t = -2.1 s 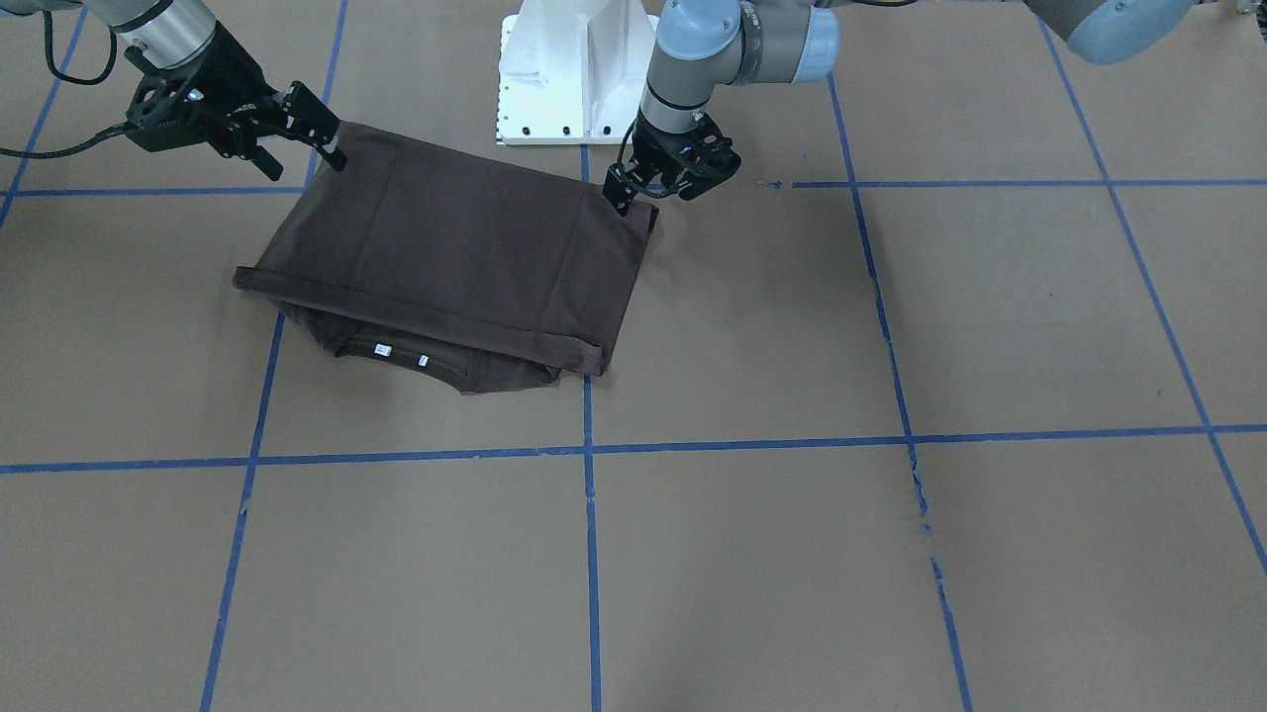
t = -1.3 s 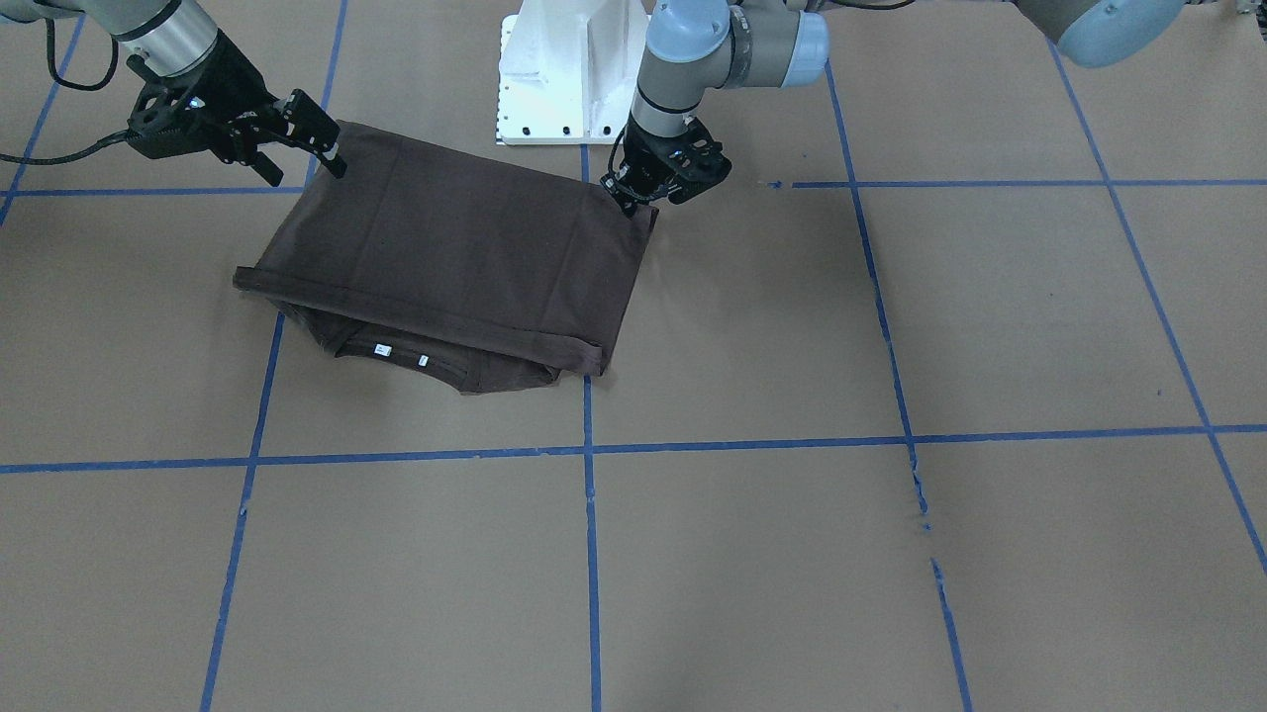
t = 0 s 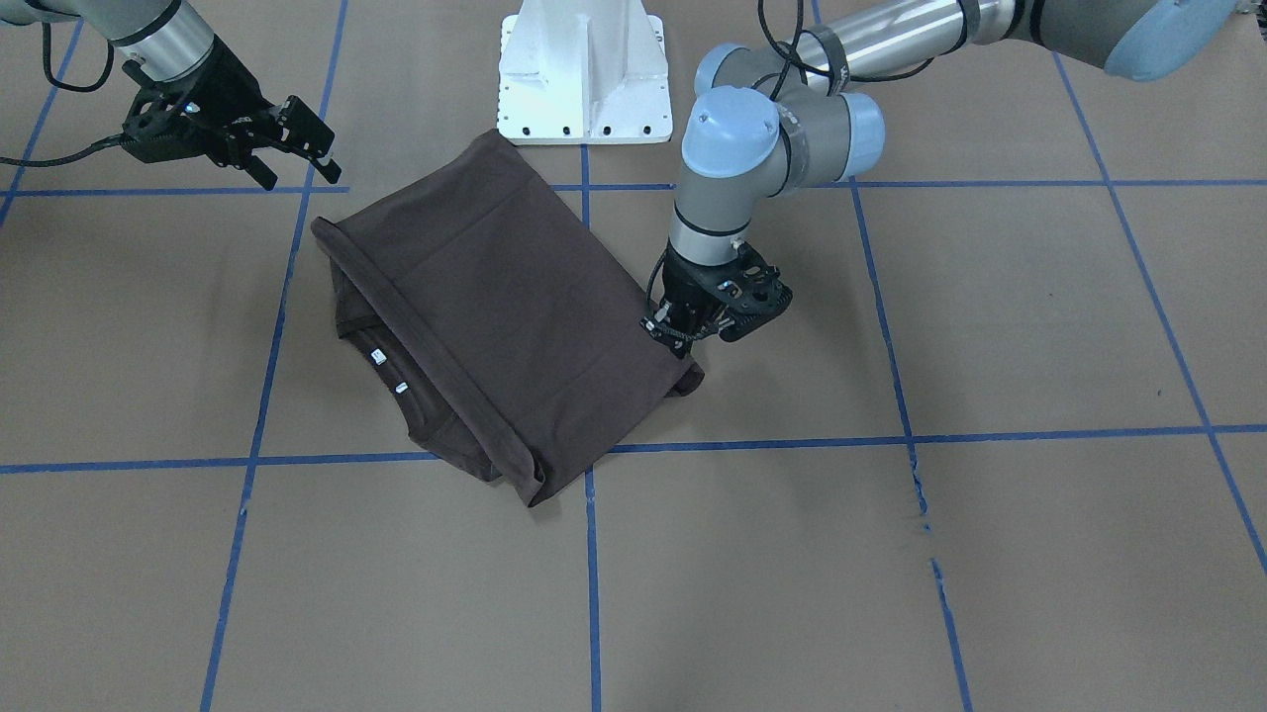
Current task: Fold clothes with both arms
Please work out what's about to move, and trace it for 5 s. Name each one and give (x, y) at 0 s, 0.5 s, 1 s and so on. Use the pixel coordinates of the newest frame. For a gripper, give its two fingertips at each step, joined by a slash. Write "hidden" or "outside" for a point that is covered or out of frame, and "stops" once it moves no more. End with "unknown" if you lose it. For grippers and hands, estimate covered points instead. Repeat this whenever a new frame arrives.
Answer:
dark brown T-shirt: (499, 318) (544, 375) (559, 406) (566, 427) stops
robot's left gripper: (678, 351)/(677, 351) (704, 483)/(704, 483) (688, 564)/(687, 564) (711, 584)/(674, 593) (738, 538)/(661, 552) (753, 422)/(674, 429) (764, 362)/(686, 363) (770, 354)/(693, 355) stops
robot's right gripper: (336, 181)/(277, 187) (337, 183)/(278, 190) (336, 186)/(278, 193) (336, 189)/(277, 195) (350, 213)/(291, 217) (395, 244)/(330, 242) (486, 263)/(418, 256) (501, 256)/(435, 250) (493, 258)/(429, 251) (488, 261)/(424, 253) (481, 265)/(417, 256)

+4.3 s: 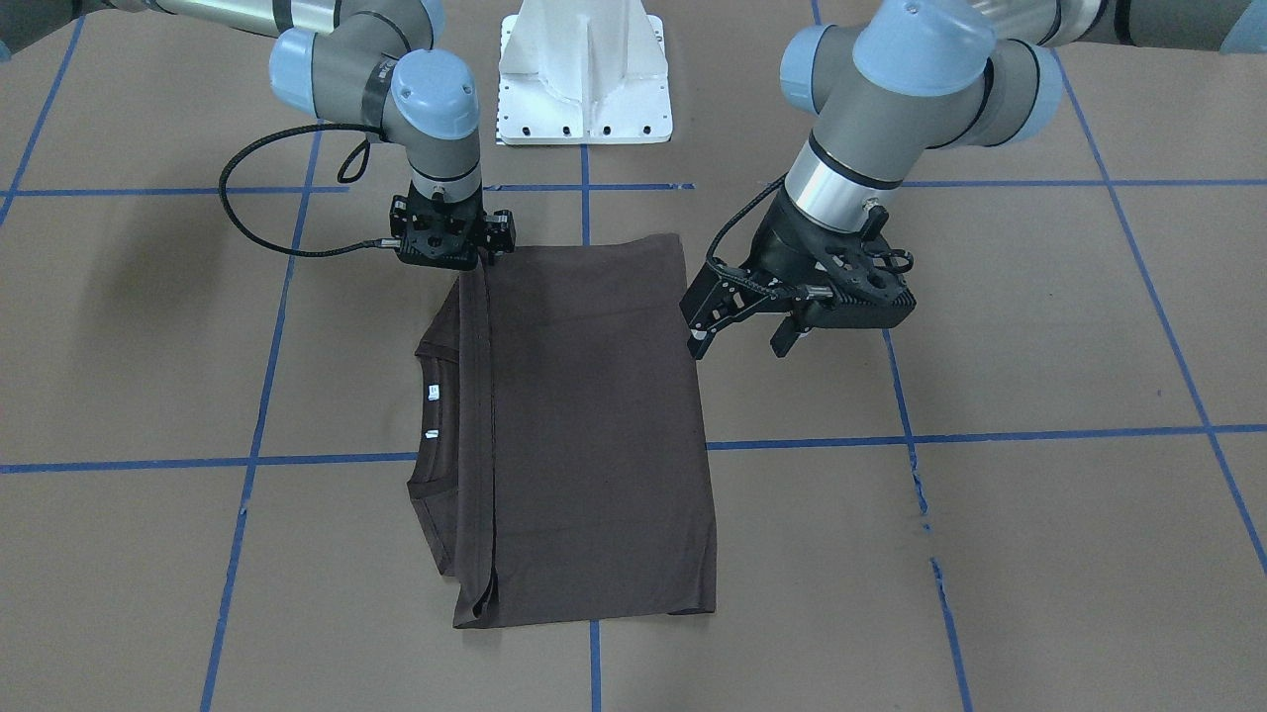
robot's left gripper: (772, 355)/(695, 355) (770, 354)/(693, 354) (762, 349)/(686, 349) (758, 347)/(681, 346) (747, 338)/(671, 337) (698, 287)/(639, 304) (690, 255)/(642, 280) (692, 243)/(646, 270) (686, 237)/(644, 262) (671, 248)/(656, 257) (662, 237)/(660, 238)
robot's right gripper: (490, 260)/(425, 253) (484, 263)/(420, 255) (468, 270)/(404, 261) (429, 283)/(363, 273) (415, 284)/(346, 275) (442, 266)/(371, 265) (457, 259)/(386, 262) stops

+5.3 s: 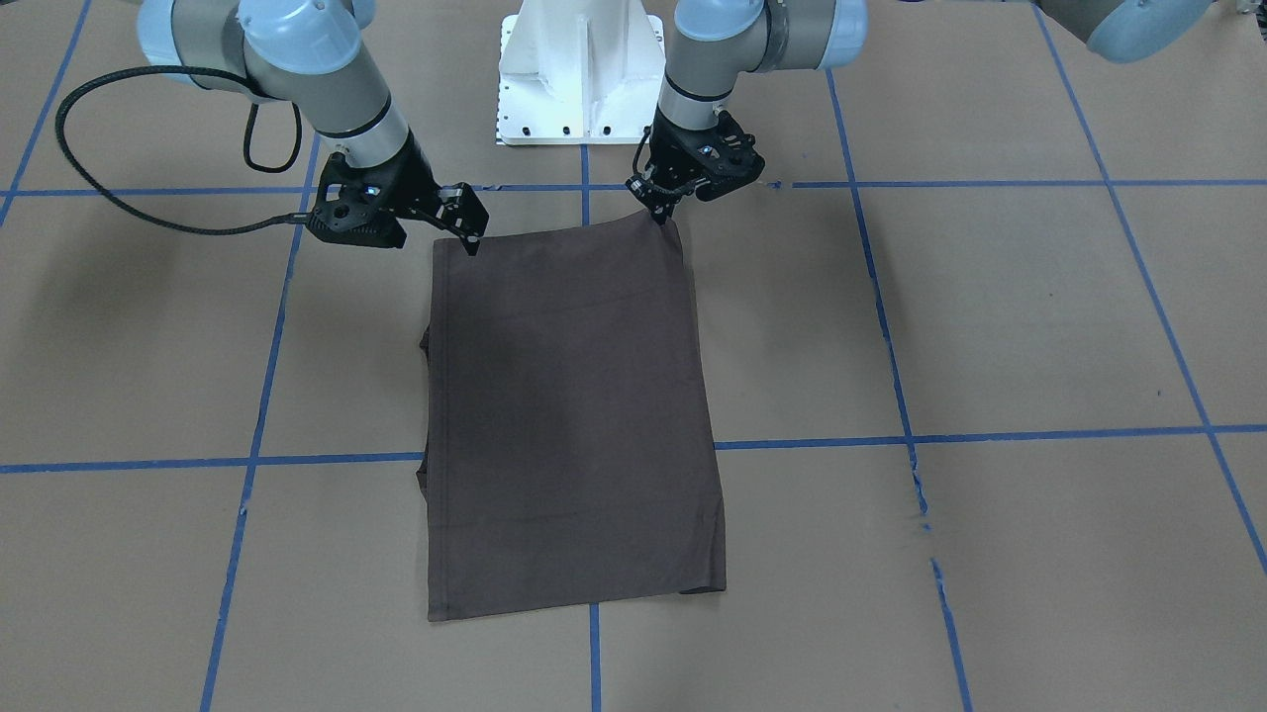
robot's right gripper: (477, 248)/(412, 239) (497, 240)/(441, 220) (492, 256)/(439, 233) (482, 270)/(430, 245) (479, 272)/(426, 247) (477, 272)/(431, 249) (462, 265)/(454, 261) (464, 268)/(449, 260) (478, 271)/(427, 246) stops

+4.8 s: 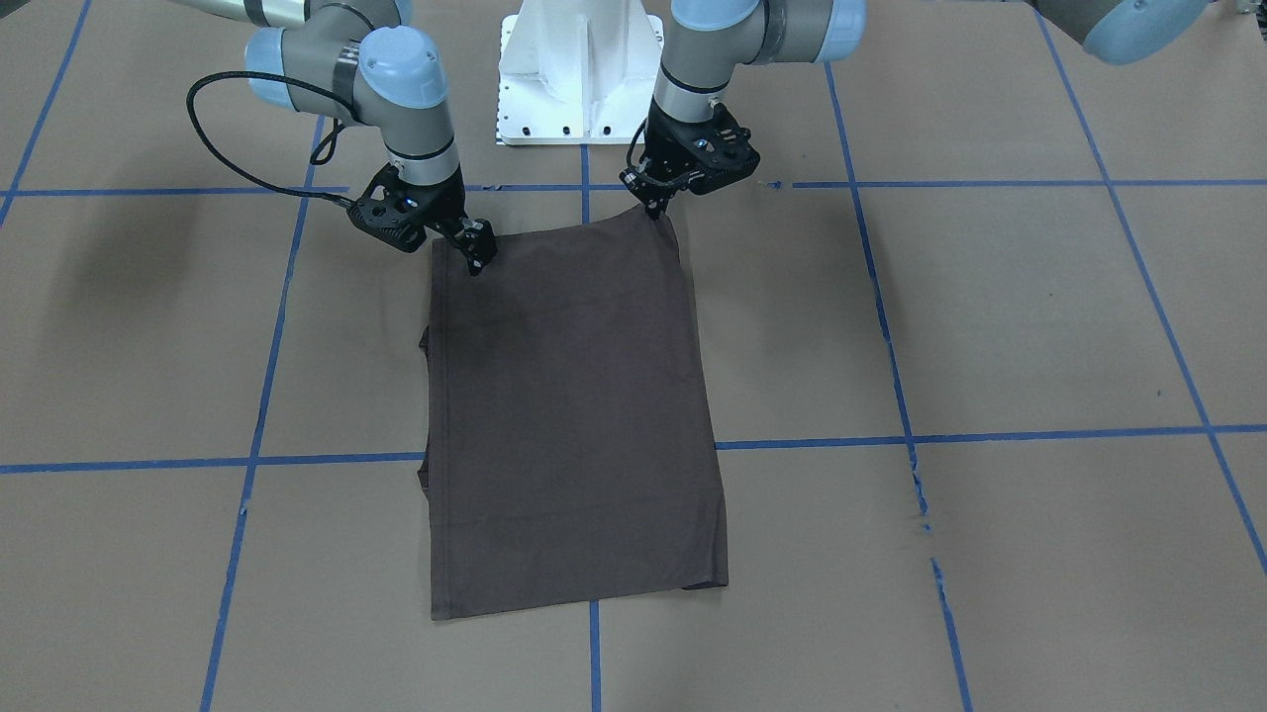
dark brown T-shirt: (570, 419) (568, 415) (566, 410) (564, 406) (574, 368) (584, 328) (594, 288) (605, 307) (615, 339) (618, 357) (615, 365)
robot's left gripper: (655, 218)/(652, 218) (654, 217)/(652, 218) (655, 217)/(653, 218) (655, 218)/(653, 218) (654, 217)/(652, 218) (656, 190)/(653, 191) (651, 92)/(649, 93) (663, 104)/(660, 105) (703, 203)/(700, 203) (724, 289)/(721, 290) (789, 404)/(755, 415)
robot's right gripper: (475, 272)/(423, 246) (475, 273)/(423, 247) (470, 272)/(433, 253) (466, 269)/(445, 259) (464, 264)/(462, 263) (473, 240)/(471, 239) (473, 169)/(471, 168) (497, 186)/(495, 186) (507, 300)/(505, 300) (544, 385)/(541, 384) (541, 476)/(509, 457)

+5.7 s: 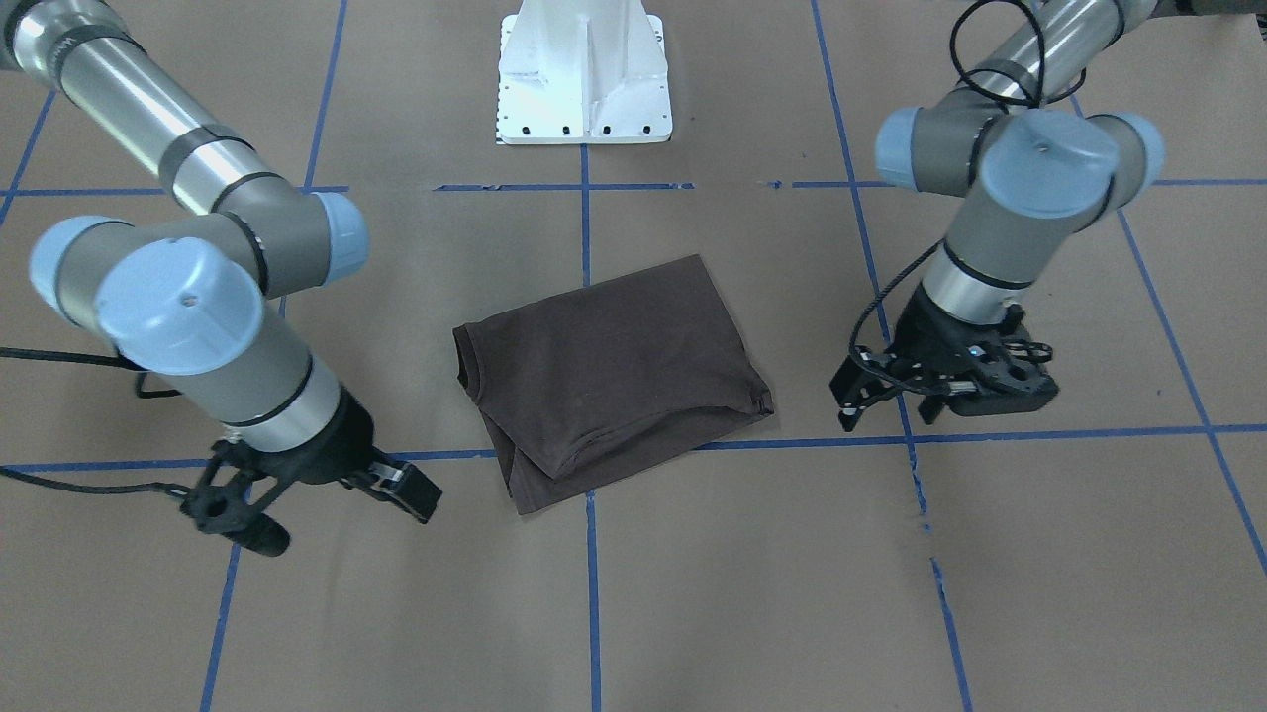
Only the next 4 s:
robot's left gripper: (908, 420)/(835, 426) outside/(1183, 419) outside outside outside stops
robot's right gripper: (438, 513)/(371, 482) (37, 466)/outside outside outside outside outside outside outside outside

